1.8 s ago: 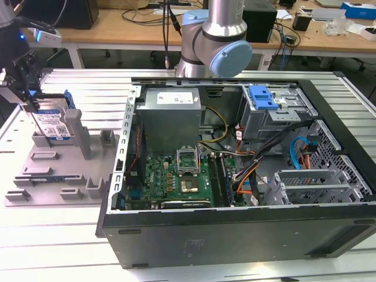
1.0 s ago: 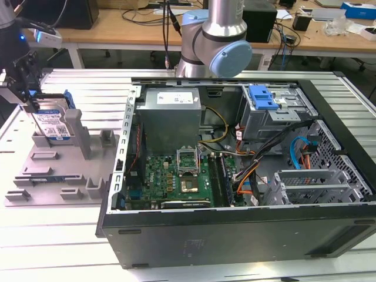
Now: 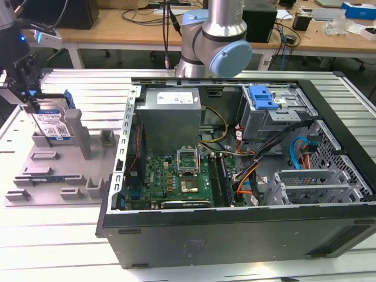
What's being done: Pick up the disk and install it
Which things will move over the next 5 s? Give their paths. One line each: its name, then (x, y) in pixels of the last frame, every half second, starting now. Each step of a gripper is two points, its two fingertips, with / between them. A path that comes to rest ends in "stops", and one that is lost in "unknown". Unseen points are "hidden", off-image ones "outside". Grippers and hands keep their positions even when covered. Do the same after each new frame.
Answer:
hard disk in blue caddy: (54, 119) (54, 119) (54, 118) (54, 118) (54, 117) (54, 117) (53, 116) (51, 112) (50, 108) (47, 102) (44, 95)
gripper: (39, 105)/(32, 116) (39, 105)/(32, 116) (38, 107)/(33, 115) (38, 107)/(33, 115) (38, 107)/(33, 114) (37, 106)/(33, 114) (36, 104)/(31, 112) (34, 101)/(30, 108) (32, 96)/(27, 103) (29, 90)/(24, 97) (25, 82)/(20, 89)

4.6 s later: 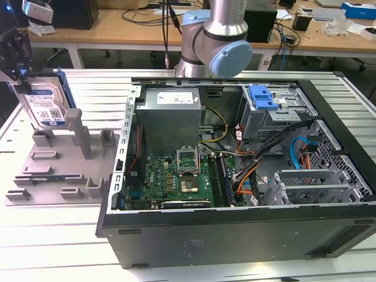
hard disk in blue caddy: (46, 101) (43, 94) (40, 86) (36, 79) (33, 72) (32, 66) (30, 60) (29, 53) (29, 53) (30, 53) (34, 51)
gripper: (28, 88)/(23, 95) (24, 81)/(19, 88) (21, 74)/(15, 81) (16, 65)/(10, 72) (12, 55)/(5, 63) (8, 48)/(1, 55) (4, 40)/outside (2, 37)/outside (2, 37)/outside (4, 36)/outside (9, 32)/(2, 38)

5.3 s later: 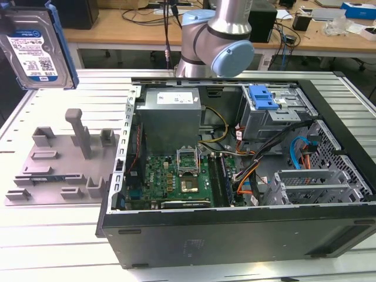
hard disk in blue caddy: (36, 49) (44, 50) (59, 53) (75, 56) (91, 59) (105, 61) (119, 63) (133, 64) (143, 67) (150, 72) (159, 77)
gripper: (13, 31)/(6, 38) (23, 32)/(16, 39) (39, 35)/(33, 42) (54, 37)/(49, 45) (71, 39)/(66, 47) (88, 42)/(84, 49) (103, 43)/(99, 51) (113, 43)/(111, 52) (122, 45)/(120, 53) (129, 50)/(128, 59) (138, 56)/(137, 65)

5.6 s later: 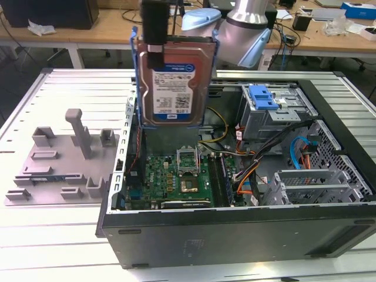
hard disk in blue caddy: (174, 82) (189, 84) (204, 86) (219, 88) (234, 90) (240, 91) stops
gripper: (152, 60)/(151, 70) (166, 63)/(167, 73) (183, 64)/(185, 75) (204, 66)/(208, 77) (218, 68)/(222, 78) stops

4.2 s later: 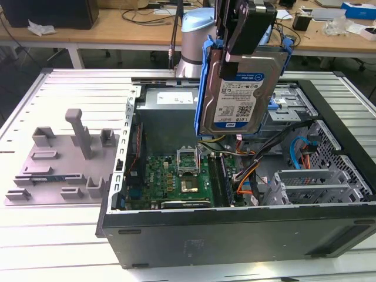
hard disk in blue caddy: (240, 91) (240, 92) (240, 92) (240, 93) (242, 95) (244, 96) (247, 98) (252, 101) (257, 105) (265, 109) (274, 114)
gripper: (218, 68)/(222, 78) (218, 67)/(222, 78) (218, 69)/(221, 79) (218, 71)/(221, 81) (218, 71)/(221, 81) (219, 72)/(222, 83) (225, 75)/(228, 86) (231, 79)/(236, 90) (237, 82)/(241, 94) (243, 86)/(248, 99) (250, 90)/(256, 103)

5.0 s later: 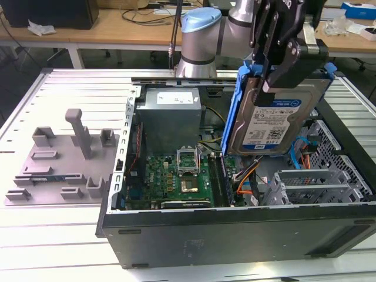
hard disk in blue caddy: (274, 114) (284, 117) (293, 119) (303, 122) (312, 124) (319, 125) (326, 127) (333, 128) (340, 129) stops
gripper: (250, 90)/(256, 103) (258, 93)/(264, 107) (270, 95)/(276, 110) (283, 98)/(290, 112) (294, 101)/(302, 117) (300, 104)/(309, 119) (306, 104)/(315, 119) (315, 106)/(324, 121) (324, 106)/(334, 121) (329, 107)/(339, 122) (329, 108)/(340, 123)

